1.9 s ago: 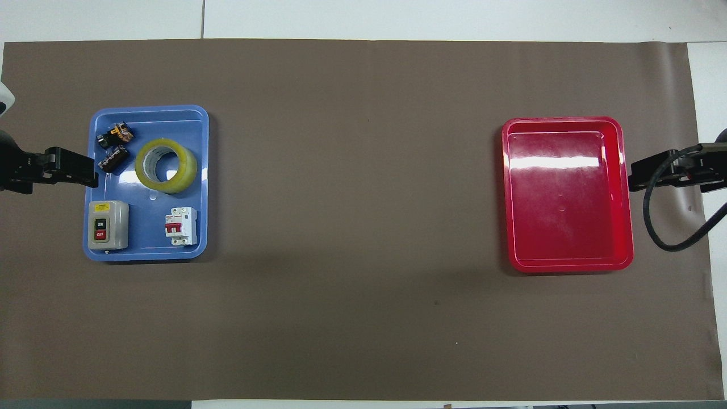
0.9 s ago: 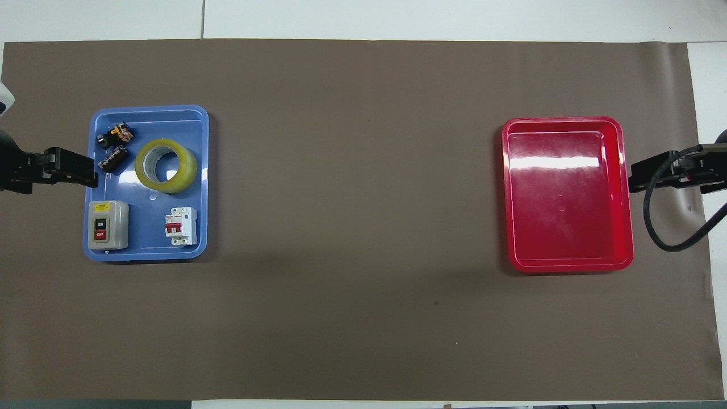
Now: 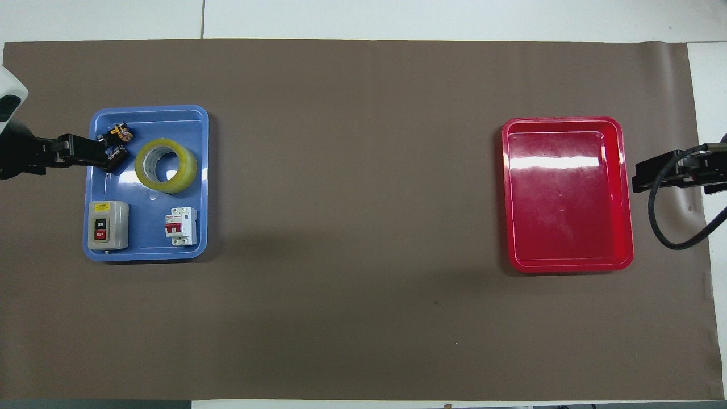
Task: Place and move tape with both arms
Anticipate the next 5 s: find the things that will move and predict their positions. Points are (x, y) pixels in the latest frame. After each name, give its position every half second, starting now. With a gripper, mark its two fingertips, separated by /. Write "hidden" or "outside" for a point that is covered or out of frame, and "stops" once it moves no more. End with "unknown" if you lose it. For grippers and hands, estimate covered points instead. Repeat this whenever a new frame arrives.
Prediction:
yellow tape roll: (166, 166) (166, 166) (166, 166) (166, 166) (164, 165) (151, 158) (247, 159) (342, 191) stops
robot's left gripper: (100, 160)/(40, 166) (131, 162)/(81, 167) (148, 154)/(105, 160) (157, 164)/(118, 171) (152, 168)/(131, 171) (132, 160)/(122, 161) (224, 161)/(214, 164) (324, 193)/(315, 197) (330, 192)/(315, 197) (306, 165)/(264, 181) (215, 175)/(165, 185)
robot's right gripper: (707, 185)/(639, 184) (707, 185)/(639, 184) (707, 185)/(639, 184) (707, 185)/(639, 184) (707, 185)/(639, 184) (704, 184)/(636, 183) (707, 182)/(639, 182) (709, 175)/(640, 175) (710, 175)/(641, 174) (699, 175)/(630, 176) (558, 172)/(500, 184)

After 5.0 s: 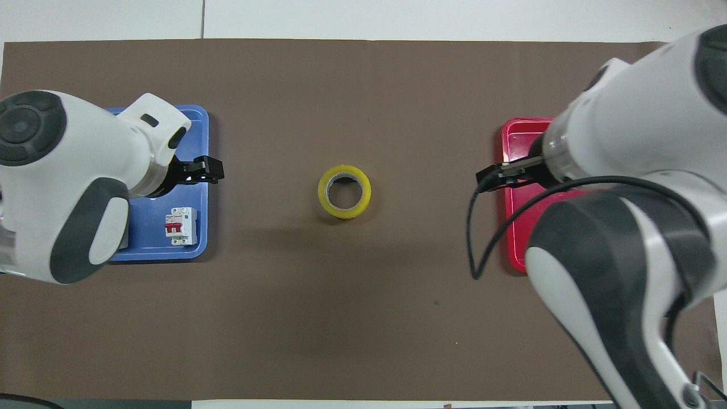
yellow tape roll: (344, 192) (344, 192) (344, 192) (344, 192) (348, 194) (371, 183) (469, 159) (534, 172) (573, 187) (571, 200) (567, 202)
robot's left gripper: (211, 175)/(161, 185) (128, 174)/(71, 183) (86, 168)/(25, 176) (94, 174)/(34, 181) stops
robot's right gripper: (550, 172)/(493, 184) (418, 180)/(372, 185) (384, 187)/(343, 190) (389, 194)/(351, 200) (378, 196)/(361, 198) (389, 189)/(380, 191) (498, 153)/(487, 156) (576, 159)/(567, 163) (596, 176)/(588, 181) (592, 190)/(583, 195) (594, 187)/(576, 197)

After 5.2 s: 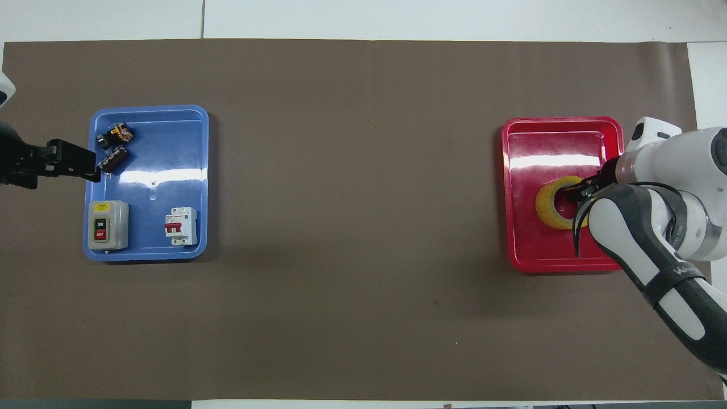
robot's right gripper: (600, 175)/(569, 190) (599, 154)/(554, 164) (645, 164)/(588, 161) (719, 189)/(651, 176) outside/(661, 188) (725, 197)/(653, 195) (726, 197)/(654, 195) (726, 198)/(653, 194) outside/(660, 191) (725, 179)/(654, 175) outside/(658, 174)

